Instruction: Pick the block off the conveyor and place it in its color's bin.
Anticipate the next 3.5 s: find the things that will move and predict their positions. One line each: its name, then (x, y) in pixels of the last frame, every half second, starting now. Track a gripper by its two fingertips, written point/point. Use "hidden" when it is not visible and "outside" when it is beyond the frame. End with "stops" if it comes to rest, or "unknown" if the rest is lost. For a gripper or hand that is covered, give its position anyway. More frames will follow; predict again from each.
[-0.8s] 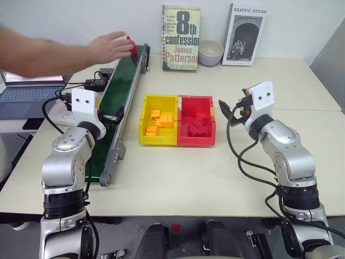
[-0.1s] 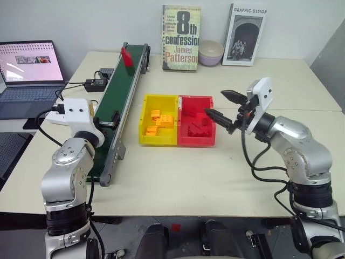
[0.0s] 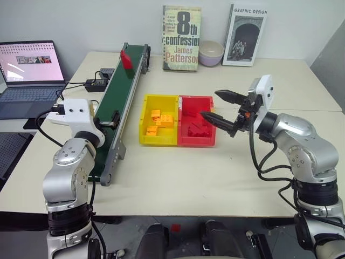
red block: (126, 60) (121, 71) (115, 84) (109, 99) (103, 115) (104, 116) (141, 105) (201, 114)
left gripper: (91, 110)/(117, 111) (95, 110)/(121, 111) (98, 110)/(124, 111) (97, 111)/(123, 112) (95, 115)/(115, 116) (99, 110)/(113, 110) (141, 100)/(152, 103) (210, 106)/(215, 118)
right gripper: (201, 113)/(215, 92) (195, 116)/(208, 93) (191, 122)/(203, 96) (189, 131)/(198, 104) (189, 132)/(197, 104) (193, 125)/(203, 98) (206, 123)/(222, 100) (223, 129)/(245, 111)

